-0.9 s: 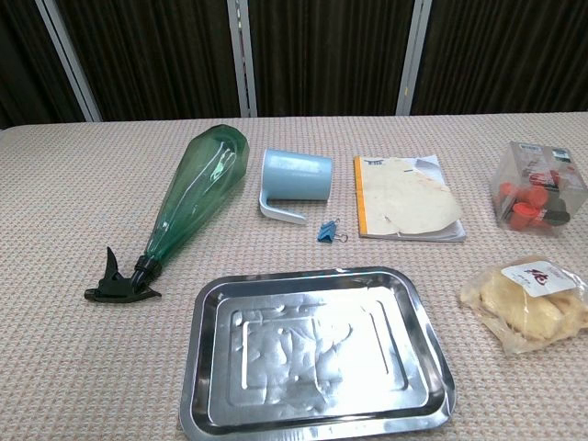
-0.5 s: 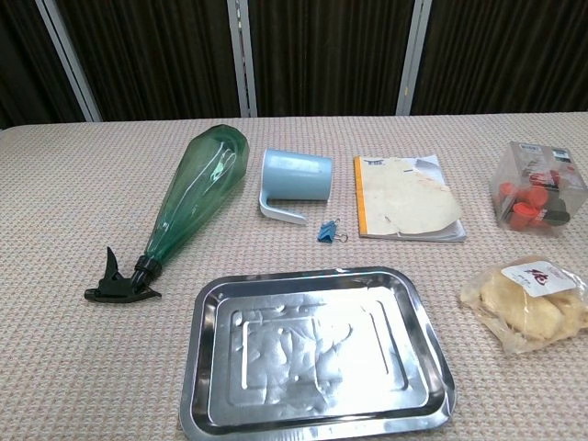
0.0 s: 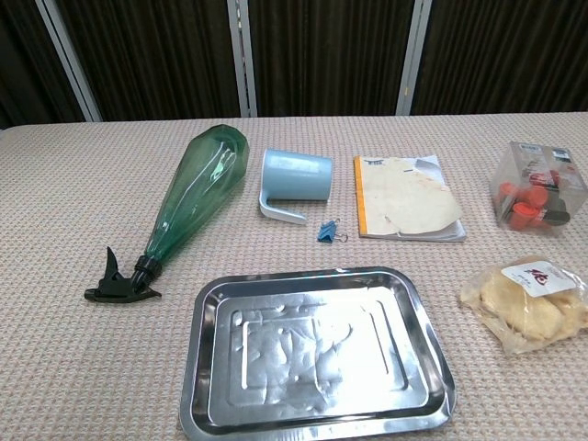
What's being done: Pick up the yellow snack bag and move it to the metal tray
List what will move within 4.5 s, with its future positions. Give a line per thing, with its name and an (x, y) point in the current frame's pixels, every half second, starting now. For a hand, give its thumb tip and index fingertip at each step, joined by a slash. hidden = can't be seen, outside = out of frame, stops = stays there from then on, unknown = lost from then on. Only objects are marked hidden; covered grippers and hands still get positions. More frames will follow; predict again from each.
yellow snack bag: (530, 304) (530, 304) (530, 304) (531, 305) (532, 307) (526, 302) (444, 267) (343, 325) (329, 340) (330, 339)
five-fingered robot hand: outside outside outside (584, 315)/(516, 219) (566, 350)/(495, 261) (547, 330)/(492, 271) (457, 293)/(411, 236) (357, 326)/(299, 255) (413, 276)/(352, 181) (557, 236)/(518, 138)

